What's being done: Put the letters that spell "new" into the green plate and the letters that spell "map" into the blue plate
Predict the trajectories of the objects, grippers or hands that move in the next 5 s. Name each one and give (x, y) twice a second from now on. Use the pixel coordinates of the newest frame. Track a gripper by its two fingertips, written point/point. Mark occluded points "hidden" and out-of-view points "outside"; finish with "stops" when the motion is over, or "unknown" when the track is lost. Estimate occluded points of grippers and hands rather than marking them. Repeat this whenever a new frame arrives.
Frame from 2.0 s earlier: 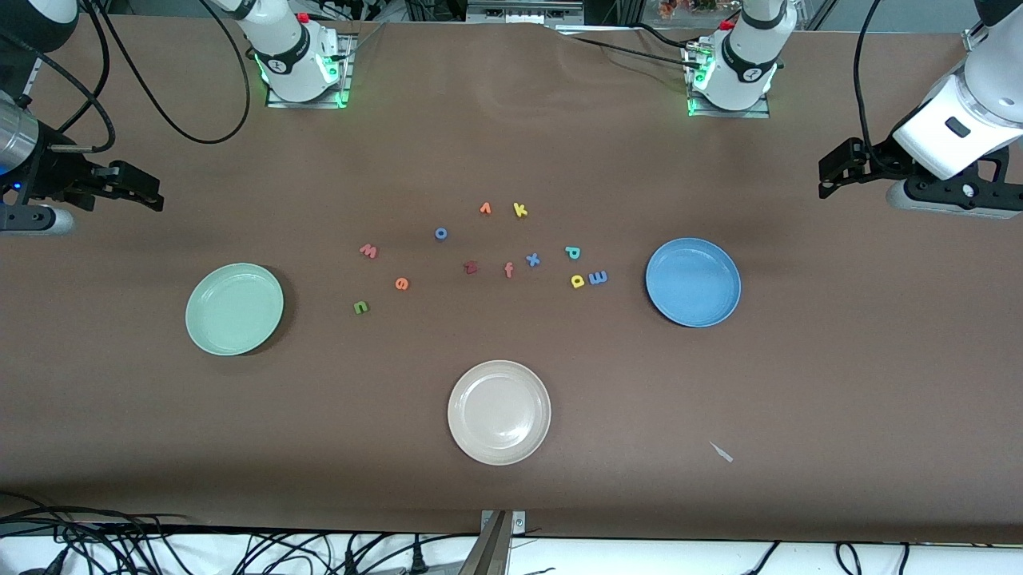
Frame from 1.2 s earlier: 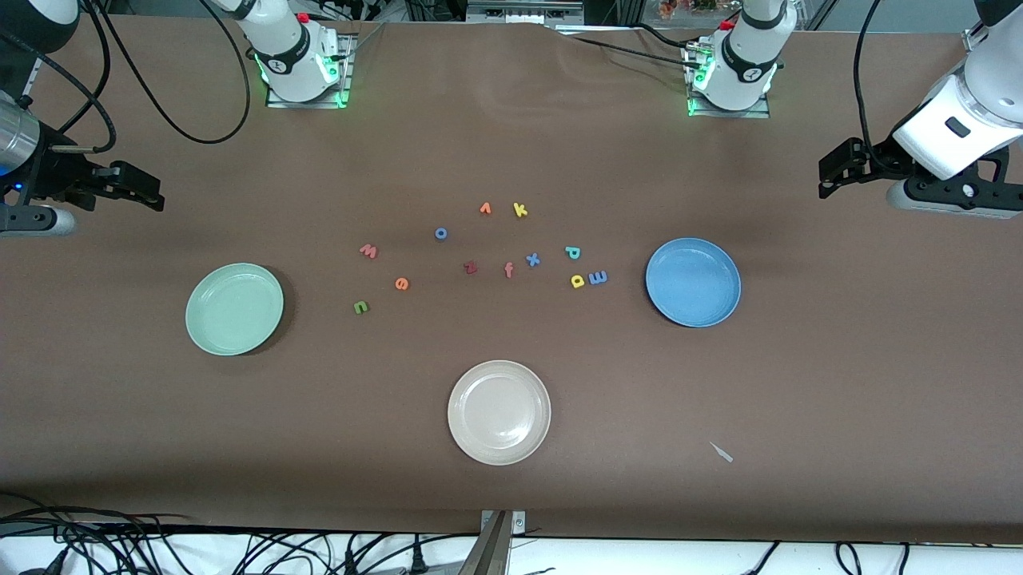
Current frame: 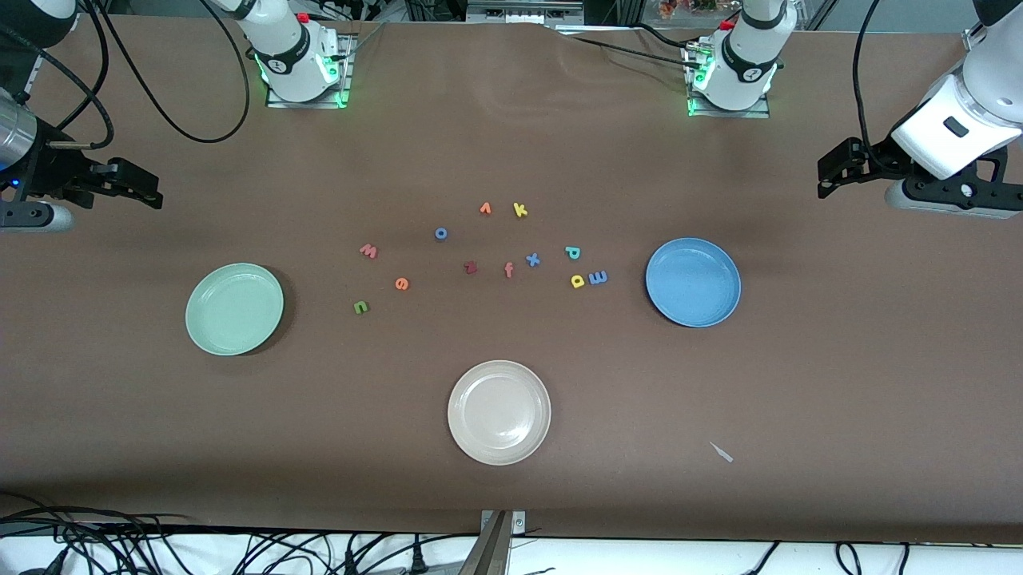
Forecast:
robot's left gripper: (823, 191)/(888, 198) (820, 192)/(885, 199) (744, 201)/(802, 216) (648, 240)/(694, 261) (588, 245)/(622, 274) (590, 257)/(611, 293) (593, 256)/(610, 292) (597, 262)/(609, 292) (596, 273)/(600, 284) (625, 263)/(630, 274) (678, 269)/(685, 280)
robot's right gripper: (95, 203)/(158, 203) (119, 207)/(181, 206) (193, 238)/(249, 239) (251, 284)/(301, 282) (293, 307)/(339, 304) (301, 308)/(345, 303) (302, 310)/(346, 303) (320, 312)/(361, 304) (333, 313)/(365, 304) (340, 311)/(370, 302) (345, 311)/(370, 302)

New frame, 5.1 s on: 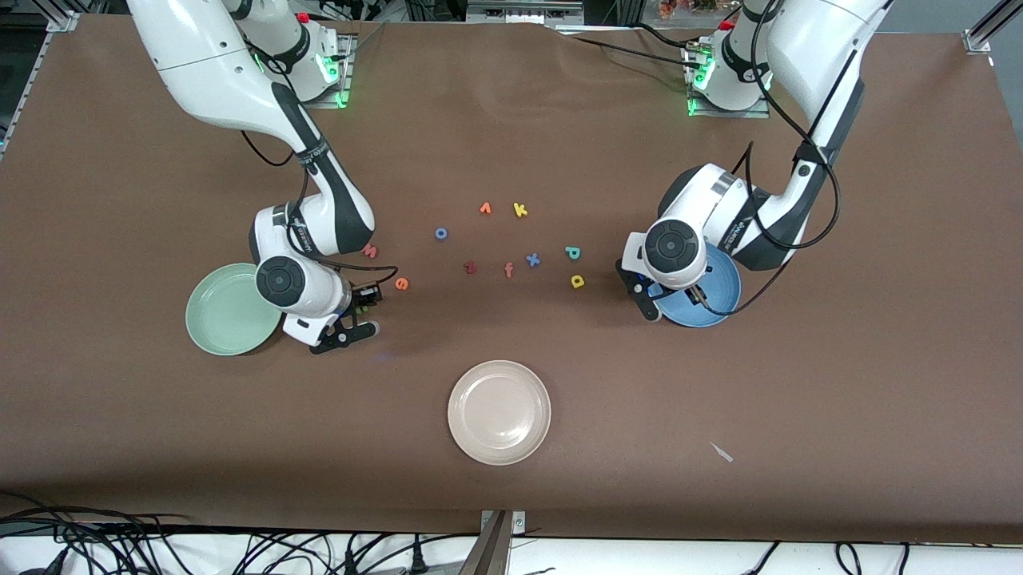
green letter n: (361, 307) (361, 307) (361, 307) (361, 307) hidden hidden hidden hidden hidden (249, 316) (249, 316)
robot's left gripper: (681, 270)/(687, 281) (675, 268)/(689, 290) (634, 259)/(662, 294) (575, 260)/(617, 273) (557, 275)/(593, 280) (562, 276)/(590, 280) (568, 279)/(580, 281) (588, 282)/(601, 283) (666, 281)/(680, 284) (678, 265)/(693, 269) (648, 257)/(689, 268)
robot's right gripper: (347, 310)/(371, 302) (351, 310)/(372, 302) (354, 311)/(366, 306) (355, 314)/(366, 310) (330, 318)/(342, 314) (298, 320)/(310, 316) (255, 321)/(268, 318) (233, 310)/(244, 308) (230, 307)/(242, 306) (213, 308)/(250, 305) (218, 310)/(259, 308)

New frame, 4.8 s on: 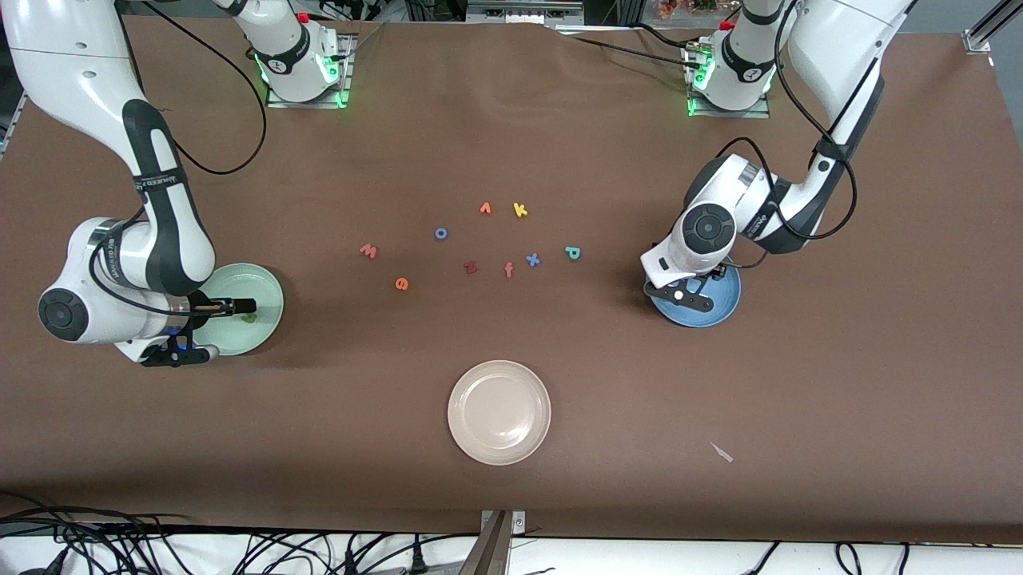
teal letter p: (572, 252) (572, 252) (572, 252) hidden hidden (582, 287) (583, 295) (583, 295) hidden hidden hidden
robot's left gripper: (667, 262)/(700, 272) (611, 246)/(654, 247) (557, 244)/(592, 225) (562, 258)/(593, 235) (561, 256)/(584, 238) (571, 252)/(574, 250) (572, 255)/(574, 253) (557, 277)/(583, 266) (566, 276)/(607, 279) (574, 280)/(612, 292) (581, 291)/(602, 300)
robot's right gripper: (211, 309)/(252, 306) (237, 307)/(277, 310) (274, 296)/(313, 308) (316, 284)/(351, 302) (331, 267)/(363, 288) (351, 244)/(381, 268) (347, 232)/(378, 255) (346, 233)/(376, 253) (350, 237)/(376, 253) (354, 244)/(375, 256) (356, 249)/(376, 259)

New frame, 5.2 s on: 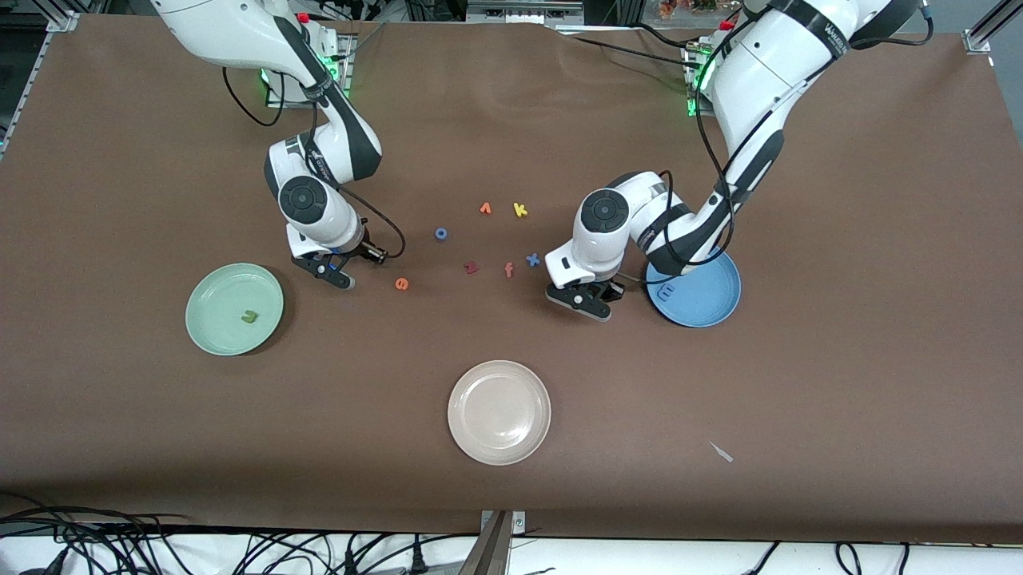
robot's left gripper: (584, 294)/(595, 298) (594, 295)/(605, 299) (655, 281)/(669, 284) (671, 268)/(684, 271) (657, 265)/(688, 273) (685, 260)/(737, 266) (726, 244)/(786, 244) (791, 231)/(854, 232) (823, 225)/(889, 224) (814, 210)/(878, 215) (814, 199)/(877, 202)

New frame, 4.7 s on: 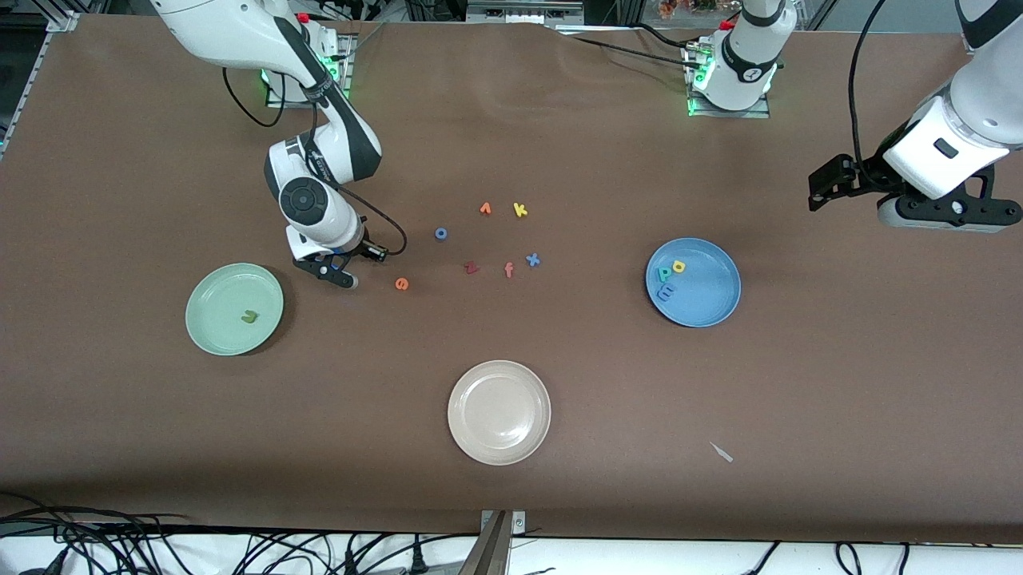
robot's right gripper: (356, 249)/(375, 258) (357, 251)/(376, 259) (360, 253)/(376, 260) (360, 254)/(375, 260) (347, 262)/(363, 267) (308, 279)/(325, 281) (257, 290)/(275, 290) (226, 301)/(244, 300) (218, 306)/(251, 304) (222, 306)/(265, 307) (286, 301)/(328, 309)

